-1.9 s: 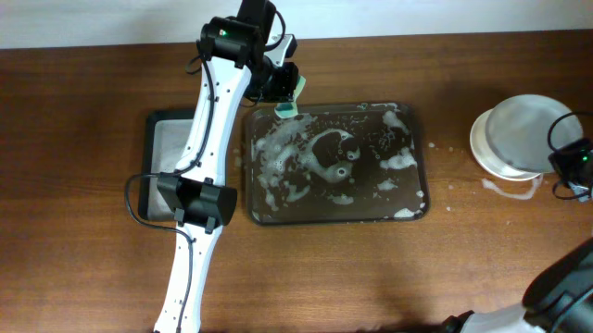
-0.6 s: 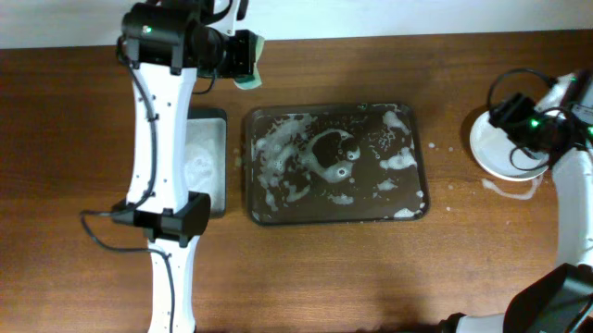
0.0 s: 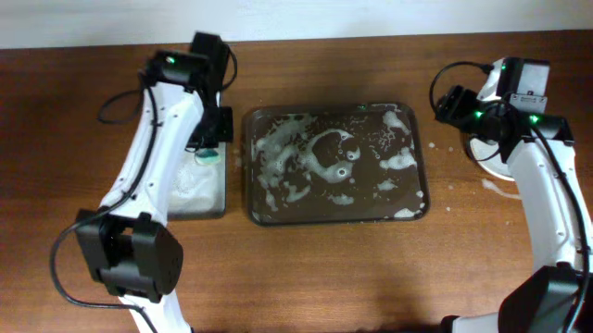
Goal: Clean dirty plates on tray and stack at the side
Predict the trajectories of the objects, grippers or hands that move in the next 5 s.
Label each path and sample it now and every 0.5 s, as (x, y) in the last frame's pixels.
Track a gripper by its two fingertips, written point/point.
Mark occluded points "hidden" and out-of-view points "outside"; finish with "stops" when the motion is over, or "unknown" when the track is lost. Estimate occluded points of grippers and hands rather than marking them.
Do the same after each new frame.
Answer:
green sponge: (208, 146) (199, 173) (204, 171) stops
left gripper: (197, 143)/(218, 143) (181, 167)/(210, 167) (167, 143)/(224, 143) (156, 117)/(232, 117) stops
right gripper: (448, 99)/(443, 121) (440, 106)/(435, 129) (439, 101)/(437, 128) (437, 94)/(439, 128) (443, 113)/(446, 151) (432, 149)/(457, 166) (405, 195)/(459, 178) (395, 211)/(445, 192) stops

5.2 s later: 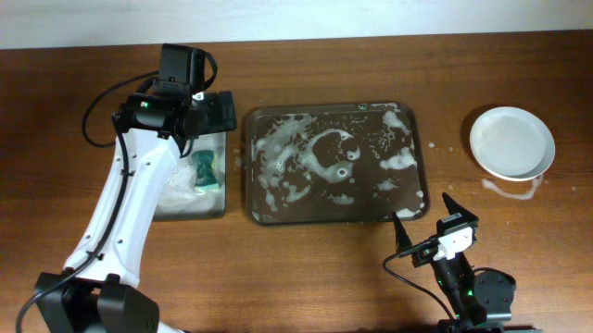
left gripper: (156, 117)/(232, 117) (156, 117)/(232, 117) (156, 117)/(232, 117) (156, 117)/(232, 117) (156, 117)/(232, 117) (153, 109)/(231, 108) (131, 100)/(208, 96) (119, 149)/(185, 142) (127, 191)/(186, 187) (137, 201)/(197, 202) (140, 204)/(199, 205)

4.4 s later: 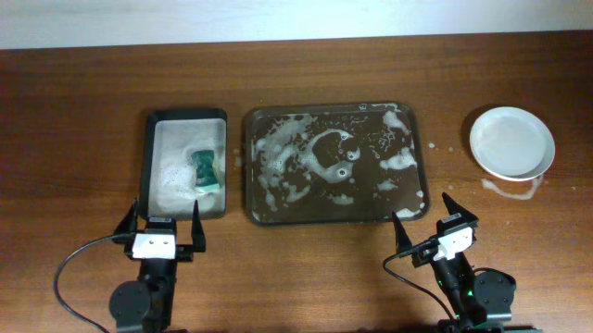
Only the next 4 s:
left gripper: (136, 200)/(196, 201) (139, 203)/(198, 205) (142, 207)/(200, 209) stops

